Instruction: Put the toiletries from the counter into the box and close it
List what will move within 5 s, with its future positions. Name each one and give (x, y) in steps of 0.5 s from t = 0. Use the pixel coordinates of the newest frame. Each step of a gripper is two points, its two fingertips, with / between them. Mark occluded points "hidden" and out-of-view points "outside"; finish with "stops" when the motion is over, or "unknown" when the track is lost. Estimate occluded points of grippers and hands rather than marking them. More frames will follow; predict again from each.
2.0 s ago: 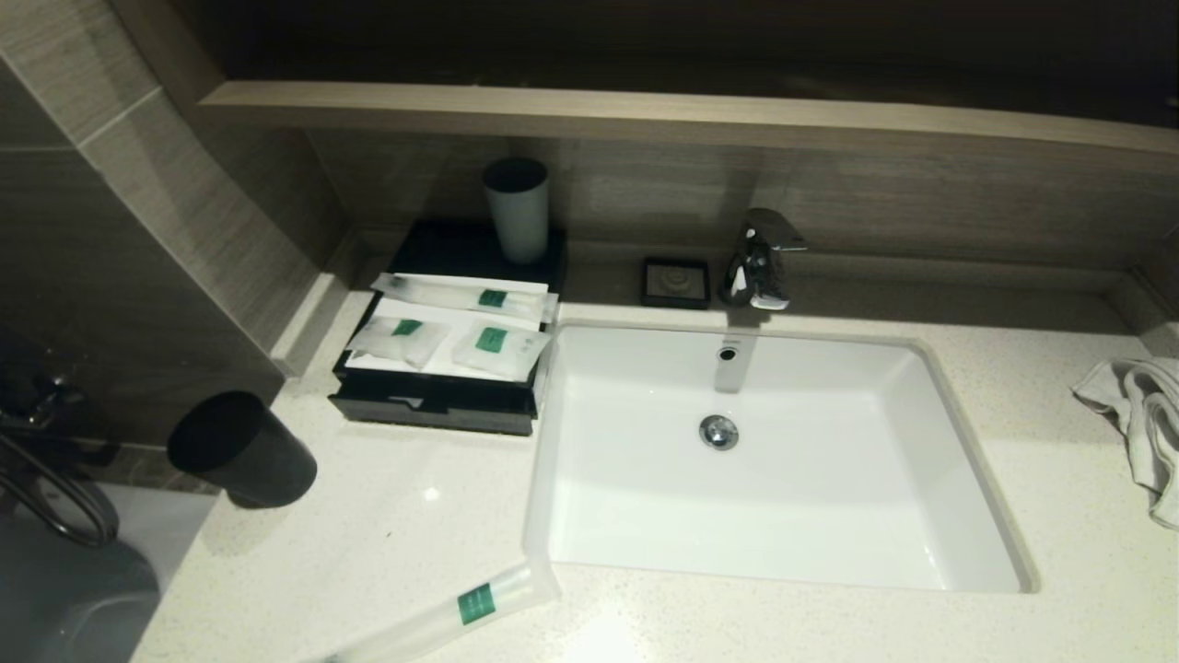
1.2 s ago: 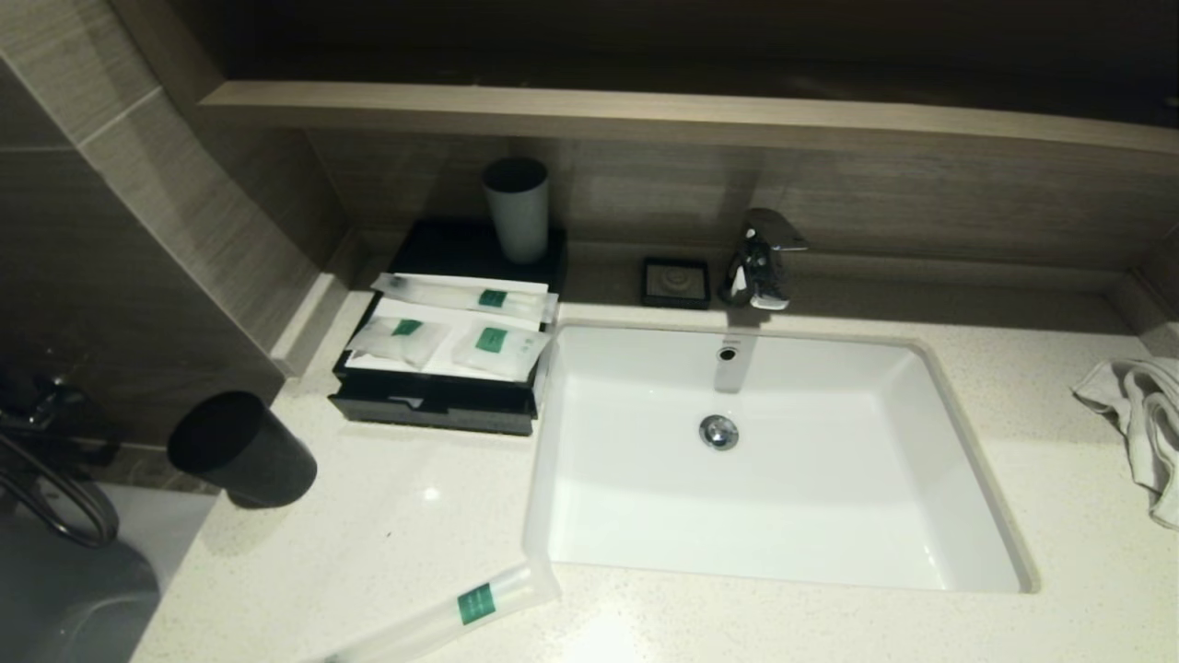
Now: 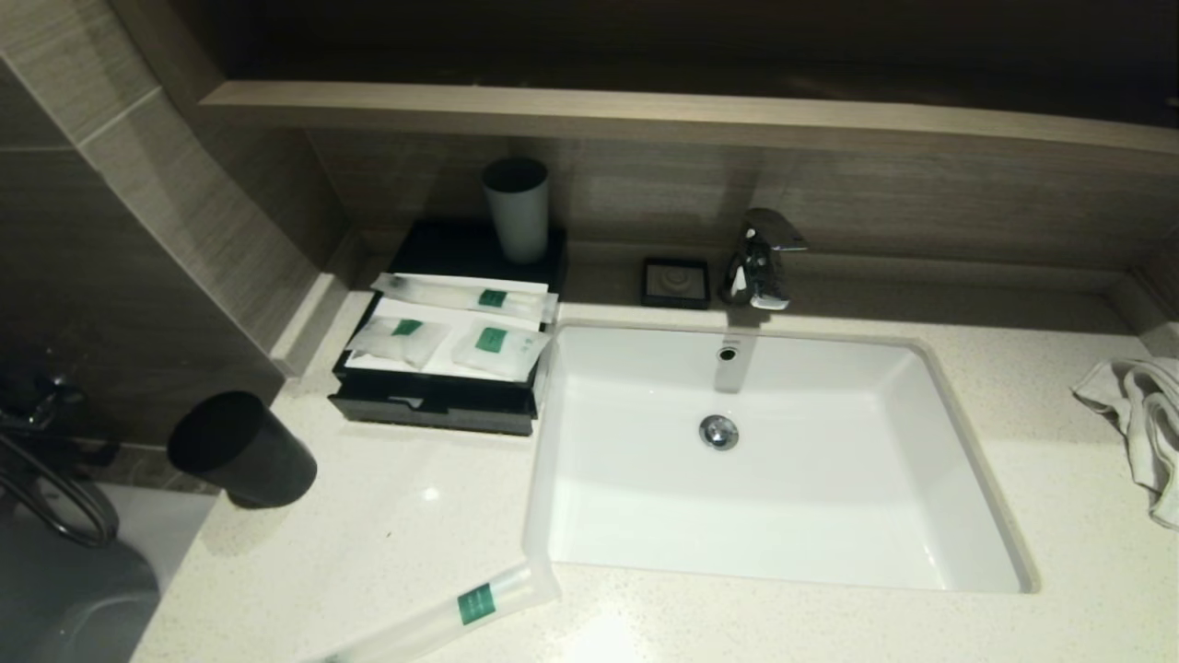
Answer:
robot's left gripper: outside outside outside outside (74, 450)/(78, 451) (183, 395)/(186, 395) (253, 393)/(256, 393) (207, 440)/(211, 440) (165, 520)/(169, 520) (159, 586)/(162, 585) (203, 584)/(206, 583)

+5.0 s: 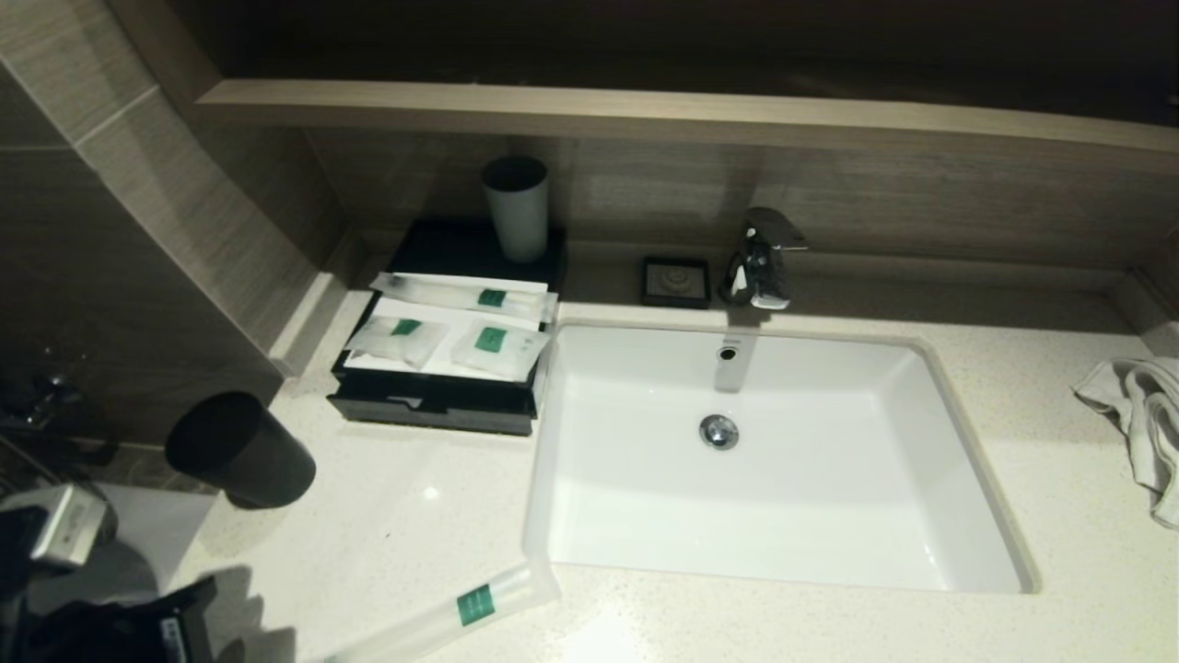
robot's left gripper: (203, 584)/(206, 583) (178, 596)/(257, 583) (184, 584)/(294, 565) (190, 559)/(308, 532) (199, 538)/(316, 509) (208, 526)/(323, 497) (211, 519)/(324, 490) (199, 507)/(315, 477) (208, 497)/(320, 468) stops

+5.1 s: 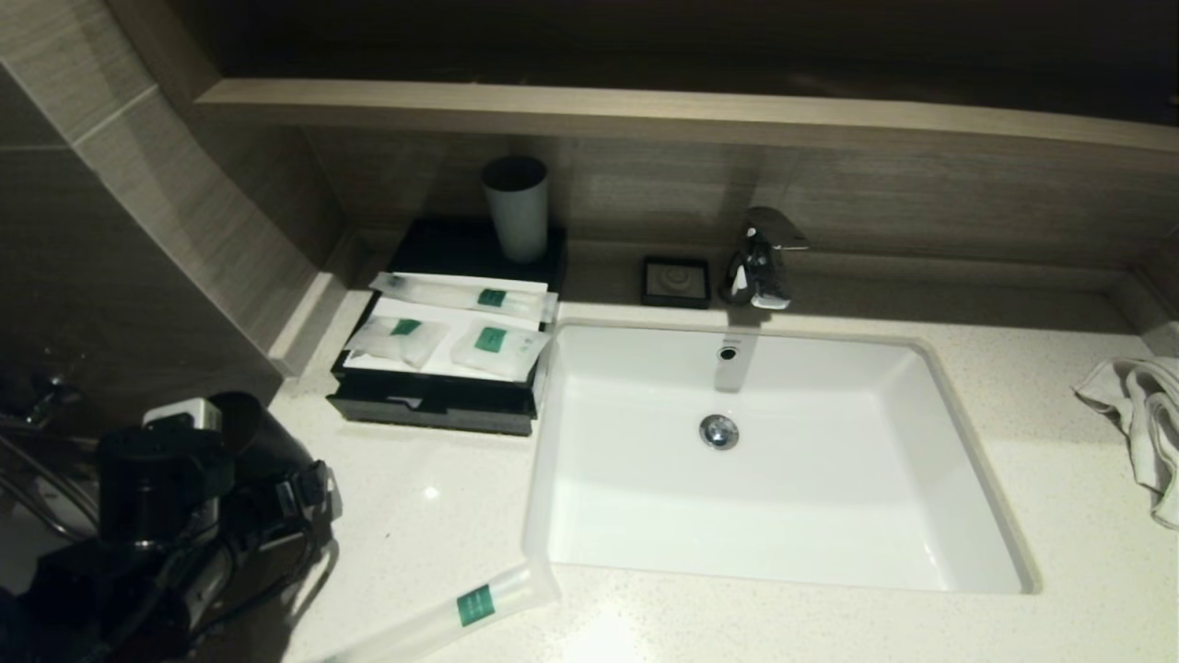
black cup: (243, 449) (243, 449) (238, 451) (232, 443) (223, 405) (239, 335) (259, 272) (309, 259) (356, 257) (374, 254) (392, 251)
robot's left gripper: (208, 497)/(319, 467) (210, 491)/(320, 461) (228, 487)/(297, 468) (227, 483)/(293, 464) (208, 441)/(279, 427) (202, 374)/(277, 364) (247, 314)/(319, 307) (304, 304)/(369, 299) (346, 299)/(408, 296) (371, 294)/(429, 292) (381, 288)/(438, 286)

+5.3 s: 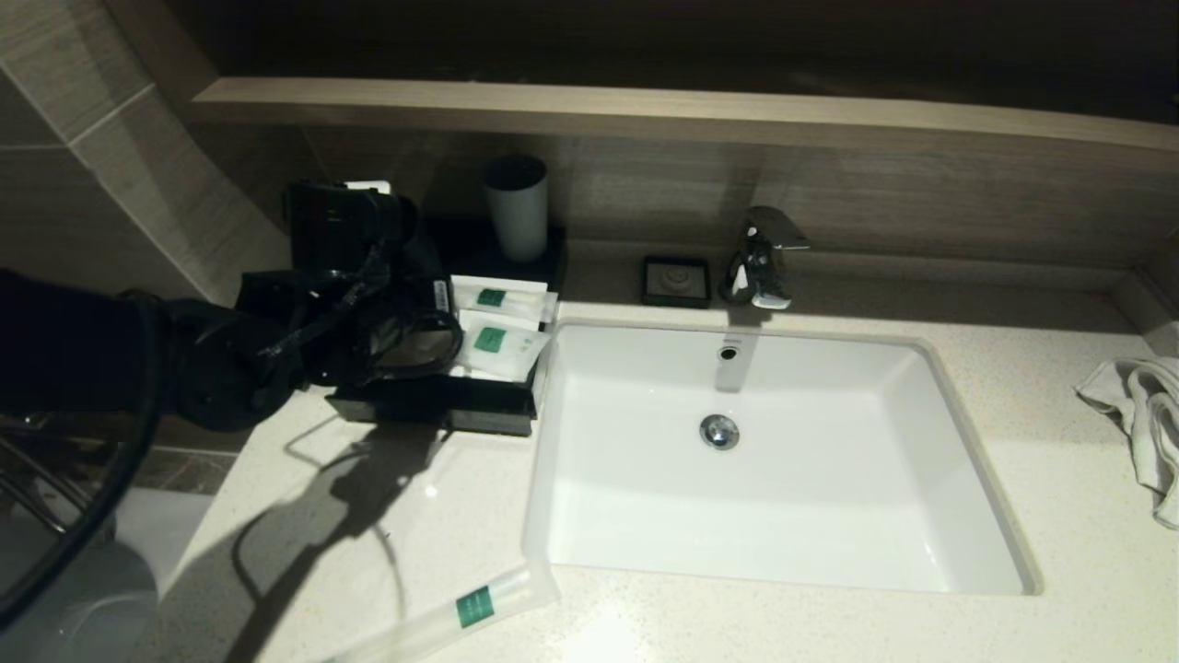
black cup: (403, 249) (413, 238) (421, 231) (427, 229) (433, 227) (439, 222) (442, 219) (444, 220) (445, 221) (447, 219) (454, 212)
robot's left gripper: (388, 287)/(444, 285) (396, 273)/(451, 271) (403, 266)/(457, 264) (409, 266)/(462, 264) (415, 259)/(467, 258) (419, 254)/(470, 254) (421, 252)/(473, 252) (423, 253)/(474, 253) (422, 252)/(473, 251) (420, 253)/(475, 253) (411, 250)/(486, 249)

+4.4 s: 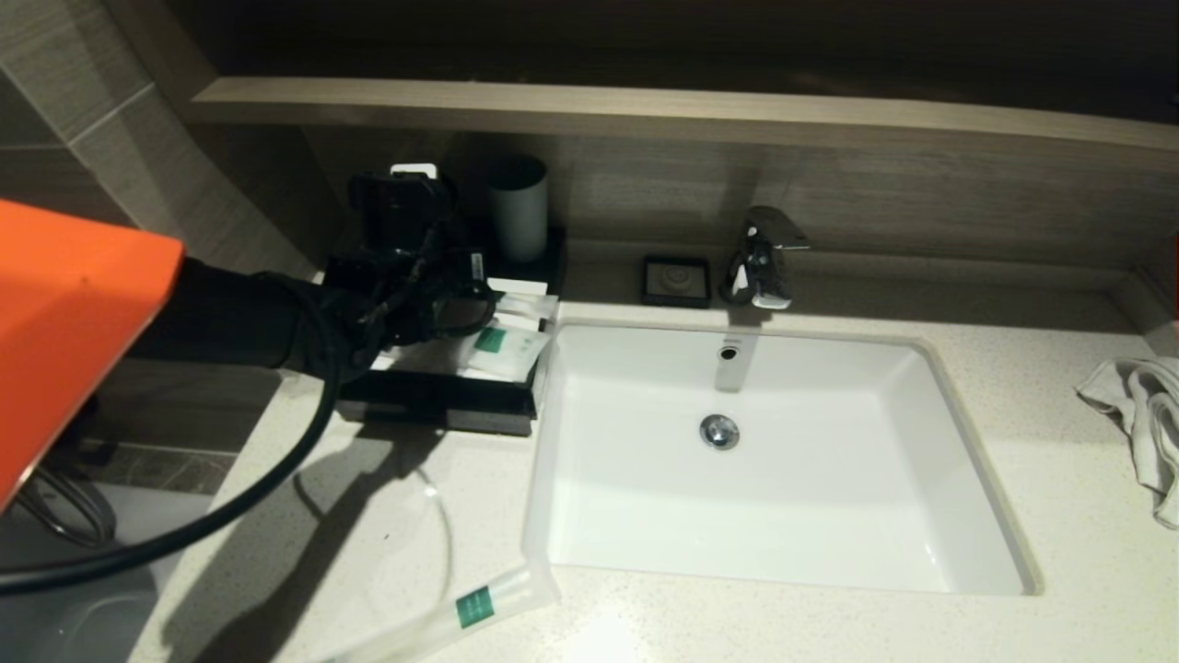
robot's left gripper: (423, 253)/(473, 253) (412, 251)/(484, 251) (406, 246)/(488, 245) (399, 237)/(486, 235) (397, 238)/(485, 236) (389, 242)/(476, 243) (397, 242)/(482, 245) (406, 244)/(490, 247) (428, 245)/(478, 247) (424, 240)/(474, 242) (407, 223)/(458, 224)

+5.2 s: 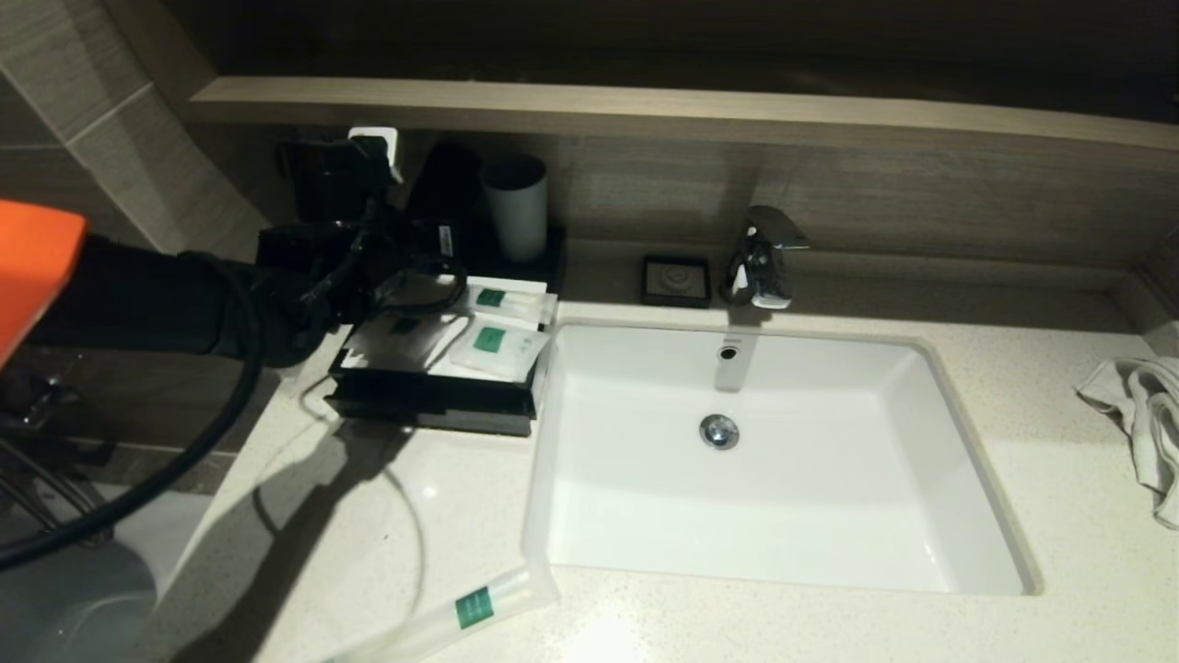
black cup: (446, 199) (433, 205) (420, 217) (411, 249) (411, 266) stops
robot's left gripper: (401, 221)/(453, 222) (384, 231)/(438, 232) (367, 249)/(424, 251) (359, 274)/(417, 278) (361, 294)/(418, 301) (365, 294)/(422, 301) (362, 292)/(425, 299) (353, 296)/(438, 309) (350, 260)/(444, 278) (354, 259)/(448, 285) (367, 268)/(457, 297)

